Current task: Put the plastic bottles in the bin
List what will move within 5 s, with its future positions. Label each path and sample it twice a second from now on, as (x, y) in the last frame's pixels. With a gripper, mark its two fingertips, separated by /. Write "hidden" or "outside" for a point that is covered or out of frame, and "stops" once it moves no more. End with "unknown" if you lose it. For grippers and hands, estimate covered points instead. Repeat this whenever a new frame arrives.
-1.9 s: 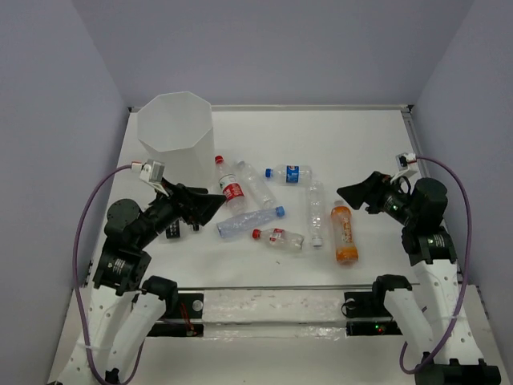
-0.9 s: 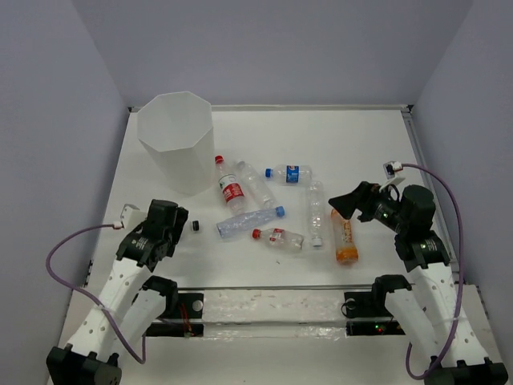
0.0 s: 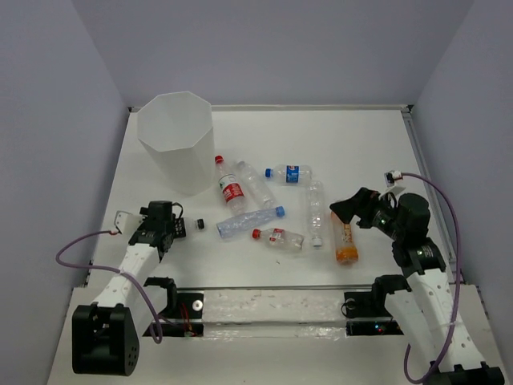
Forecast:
small black-label bottle: (180, 227) (184, 228) (186, 219) (189, 205) (182, 140) (174, 108) (172, 127) (176, 149) stops
orange-label bottle: (344, 233) (344, 233) (344, 233) (347, 228) (352, 212) (354, 201) (353, 192) (323, 167) (230, 110) (182, 86) (190, 121)
robot's left gripper: (159, 239)/(165, 219) (162, 231)/(167, 218) (165, 225)/(171, 213) (165, 199)/(174, 189) (156, 124)/(167, 116) (148, 87)/(161, 77) (137, 95)/(157, 83) (138, 106)/(166, 93) (173, 185)/(198, 181) (189, 219)/(211, 216) (196, 223)/(217, 220)
robot's right gripper: (330, 205)/(348, 207) (338, 218)/(357, 231) (337, 223)/(357, 237) (340, 224)/(352, 231) (344, 206)/(356, 213) (345, 196)/(356, 201) (343, 190)/(354, 193) (324, 174)/(333, 176) (217, 112)/(229, 106) (169, 86)/(182, 77) (160, 98)/(180, 84)

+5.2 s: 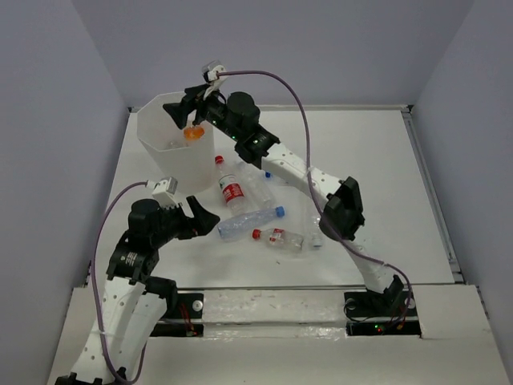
bluish bottle with blue cap: (249, 221) (249, 222) (249, 222) (250, 222) (251, 223) (253, 218) (230, 181) (179, 120) (159, 101) (177, 147) (177, 150)
clear ribbed bottle: (316, 213) (316, 213) (316, 213) (316, 213) (316, 213) (319, 208) (320, 202) (316, 198) (297, 183) (252, 141) (207, 113)
robot's left gripper: (198, 220)/(219, 217) (224, 210)/(248, 215) (237, 206)/(260, 219) (243, 210)/(261, 223) (250, 216)/(261, 224) (253, 215)/(259, 219) (259, 176)/(266, 180) (161, 87)/(170, 83) (145, 101)/(159, 94) (136, 107)/(165, 93) (145, 143)/(173, 139)
robot's right gripper: (166, 104)/(186, 90) (286, 156)/(298, 152) (308, 208)/(326, 207) (307, 209)/(327, 209) (306, 204)/(328, 205) (312, 204)/(323, 205) (321, 193)/(332, 194) (316, 195)/(327, 194) (292, 184)/(302, 181) (246, 140)/(257, 134) (190, 82)/(202, 74)

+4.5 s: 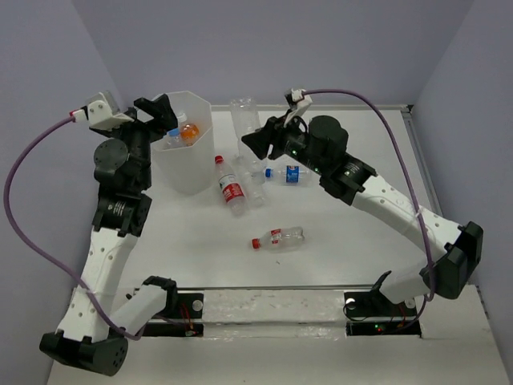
clear ribbed bottle: (249, 139) (204, 111) (177, 106) (184, 143) stops
small blue-label bottle: (289, 174) (289, 174) (289, 174) (289, 174) (289, 174) (289, 174) hidden hidden (287, 160) (285, 156) (278, 130)
robot's left gripper: (134, 107)/(164, 95) (148, 145)/(176, 143) (173, 162)/(196, 166) (230, 162)/(250, 166) (271, 158)/(295, 172) (295, 166)/(307, 187) (295, 169)/(306, 190) (298, 156)/(311, 177) (277, 139)/(297, 152) (282, 155)/(293, 162) (280, 117)/(295, 123)
robot's right gripper: (243, 136)/(254, 131) (187, 80)/(199, 73) (165, 113)/(185, 98) (290, 146)/(303, 139) (322, 203)/(334, 203) (326, 222)/(336, 222) (321, 228)/(331, 227) (318, 230)/(328, 228) (314, 232)/(328, 229) (307, 234)/(324, 233) (279, 249)/(296, 250)

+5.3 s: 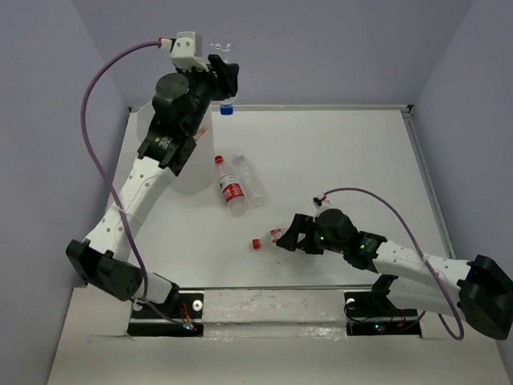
small blue-label bottle: (224, 78) (180, 104) (182, 119) (184, 135) hidden (183, 147) (183, 147) (183, 147) hidden hidden hidden
small red-label cola bottle: (279, 238) (278, 236) (281, 236) (283, 236) (281, 209) (243, 146) (194, 95) (185, 105) (182, 129) stops
robot's left gripper: (217, 66)/(236, 65) (164, 97)/(181, 89) (157, 91)/(174, 84) (155, 100)/(181, 91) (168, 99)/(197, 93) (186, 178)/(209, 177) (198, 209)/(216, 201) (204, 211)/(220, 199) (216, 203)/(235, 190) (215, 193)/(235, 180) (222, 195)/(236, 186)
robot's right gripper: (277, 241)/(295, 244) (273, 226)/(295, 229) (273, 225)/(294, 226) (277, 223)/(293, 224) (280, 201)/(296, 200) (239, 128)/(257, 124) (185, 78)/(205, 73) (170, 102)/(194, 90) (244, 126)/(258, 119) (265, 172)/(284, 166) (244, 175)/(262, 170)

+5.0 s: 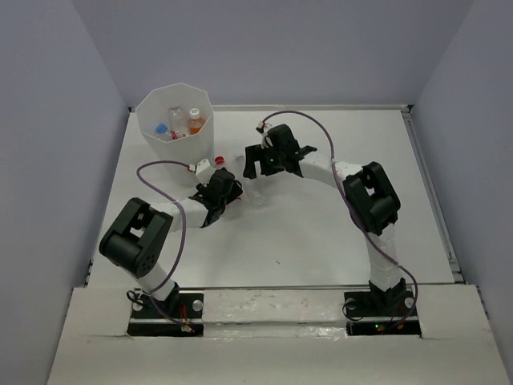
tall red-label water bottle: (228, 188) (225, 189) (211, 123) (163, 77) (166, 100) (172, 116) stops
clear bottle with white cap: (251, 181) (261, 180) (281, 178) (292, 176) (292, 176) (281, 163) (248, 139) (220, 119) (193, 104) (183, 96) (191, 101)
robot's left gripper: (223, 195)/(237, 186) (219, 197)/(233, 189) (205, 133)/(221, 126) (156, 87)/(174, 78) (153, 104)/(178, 96) (145, 115)/(175, 106) (122, 104)/(154, 91) (111, 155)/(139, 143) (129, 190)/(155, 177) stops
robot's right gripper: (244, 175)/(262, 170) (251, 184)/(263, 181) (271, 186)/(283, 183) (279, 181)/(291, 178) (279, 180)/(291, 177) (268, 168)/(280, 163) (236, 145)/(248, 139) (195, 110)/(208, 102) (166, 97)/(181, 88) (171, 101)/(186, 91) (173, 98)/(196, 84)

